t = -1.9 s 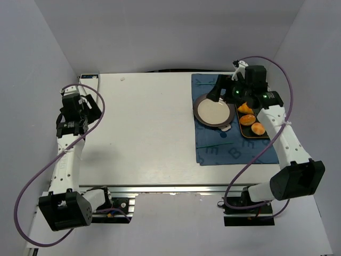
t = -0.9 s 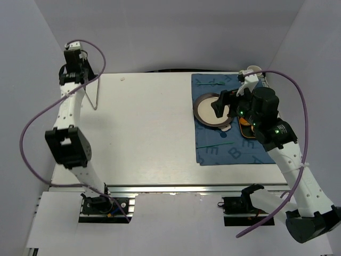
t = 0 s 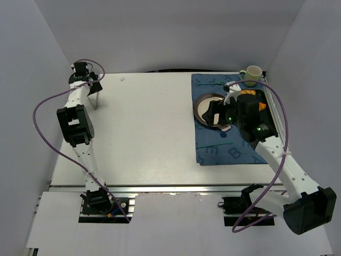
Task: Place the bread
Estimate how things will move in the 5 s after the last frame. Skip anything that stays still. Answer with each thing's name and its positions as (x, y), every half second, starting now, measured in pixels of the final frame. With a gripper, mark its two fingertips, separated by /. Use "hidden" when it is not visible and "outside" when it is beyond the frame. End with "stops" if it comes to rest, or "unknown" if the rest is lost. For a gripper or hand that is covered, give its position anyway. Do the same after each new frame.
metal tongs: (92, 93) (92, 93) (92, 93) (92, 93) (92, 93) (90, 92) (97, 81) (134, 78) (174, 98) (210, 113) (224, 120)
robot's left gripper: (82, 97)/(97, 90) (86, 104)/(100, 98) (86, 101)/(100, 95) (85, 99)/(99, 94) (86, 97)/(98, 93) (86, 98)/(97, 95) (86, 87)/(98, 84) (124, 77)/(135, 79) (168, 99)/(177, 106) (198, 111)/(207, 120) (216, 124)/(223, 133)
robot's right gripper: (202, 115)/(217, 111) (200, 115)/(215, 111) (199, 116)/(214, 111) (198, 116)/(212, 112) (197, 117)/(211, 113) (197, 117)/(211, 113) (197, 116)/(211, 113) (227, 100)/(245, 101) (274, 90)/(295, 98) (279, 93)/(300, 103) (273, 94)/(293, 102)

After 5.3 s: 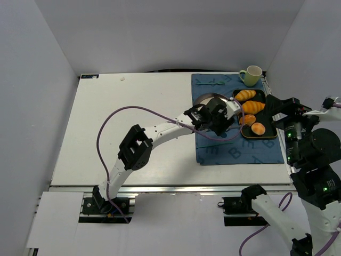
metal tongs: (229, 123) (230, 122) (230, 125) (230, 123) (226, 117) (213, 110) (201, 113) (201, 116) (200, 116) (194, 114) (159, 104)
oval glazed bread roll: (247, 120) (247, 120) (247, 120) (248, 119) (246, 110) (231, 99) (215, 102) (214, 107) stops
robot's left gripper: (218, 121)/(226, 131) (222, 120)/(229, 129) (221, 124)/(227, 131) (222, 125)/(227, 130) (222, 116)/(227, 121) (201, 114)/(206, 118) (196, 114)/(201, 117) (194, 119)/(200, 123) (192, 119)/(201, 125) (189, 117)/(198, 123) (150, 106)/(160, 108)
robot's right gripper: (268, 94)/(288, 102) (265, 94)/(285, 102) (263, 95)/(283, 102) (263, 95)/(283, 102) (265, 96)/(284, 104) (264, 96)/(283, 104) (263, 97)/(282, 104) (262, 97)/(281, 105) (262, 97)/(281, 104) (262, 97)/(281, 104) (256, 98)/(274, 105)

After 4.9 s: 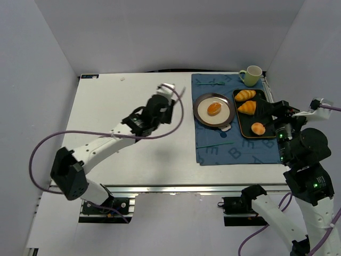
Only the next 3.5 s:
metal tongs: (167, 106) (116, 92) (102, 90) (97, 93) stops
robot's left gripper: (160, 109)/(170, 112) (108, 90)/(117, 87) (100, 95)/(108, 91) (93, 100)/(101, 95) (94, 99)/(103, 92) (93, 102)/(106, 93) (68, 97)/(84, 84) (73, 128)/(91, 116)
robot's right gripper: (257, 98)/(276, 105) (243, 99)/(261, 105) (238, 95)/(255, 101) (234, 94)/(251, 99) (233, 95)/(251, 99) (234, 95)/(251, 99) (228, 100)/(247, 104) (222, 111)/(240, 114)

